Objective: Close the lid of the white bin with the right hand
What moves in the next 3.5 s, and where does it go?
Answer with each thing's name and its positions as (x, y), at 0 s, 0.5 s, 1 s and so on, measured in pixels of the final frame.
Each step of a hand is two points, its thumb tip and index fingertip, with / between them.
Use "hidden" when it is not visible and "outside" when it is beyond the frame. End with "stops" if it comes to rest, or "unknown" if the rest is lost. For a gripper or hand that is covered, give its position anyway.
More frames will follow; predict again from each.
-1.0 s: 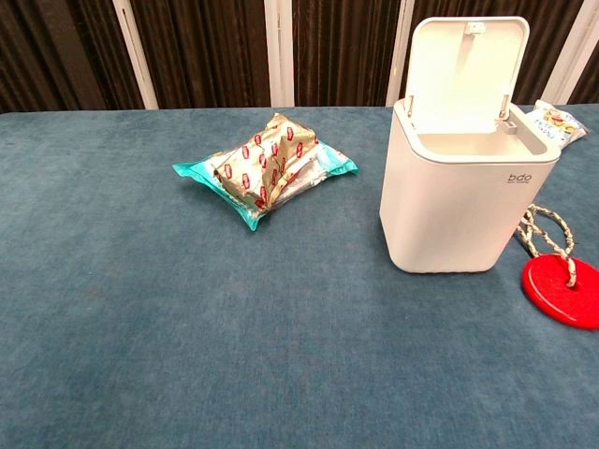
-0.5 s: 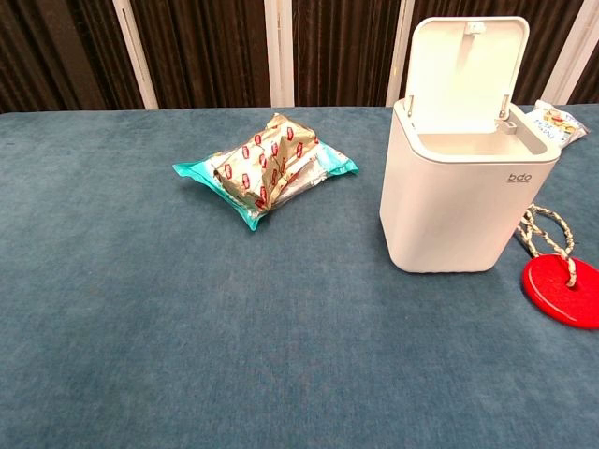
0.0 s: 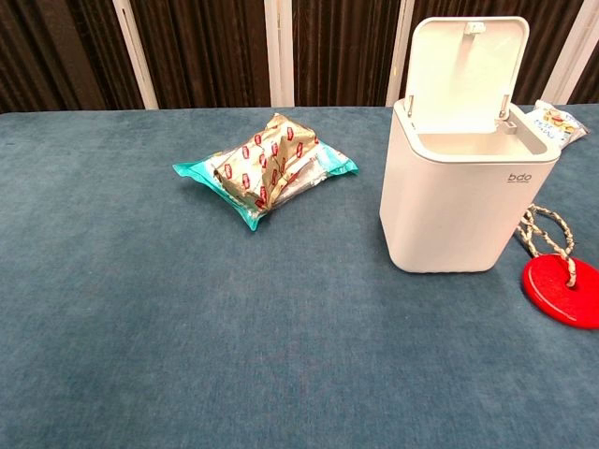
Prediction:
white bin lid: (464, 75) (464, 75) (465, 76) (469, 80) (474, 97) (472, 123) (468, 131) (470, 130)
right robot hand: outside outside (564, 56)/(517, 7) (557, 87)/(502, 33) (573, 133)/(492, 75) (581, 190)/(482, 128) (572, 214)/(475, 145) (592, 158)/(501, 84)

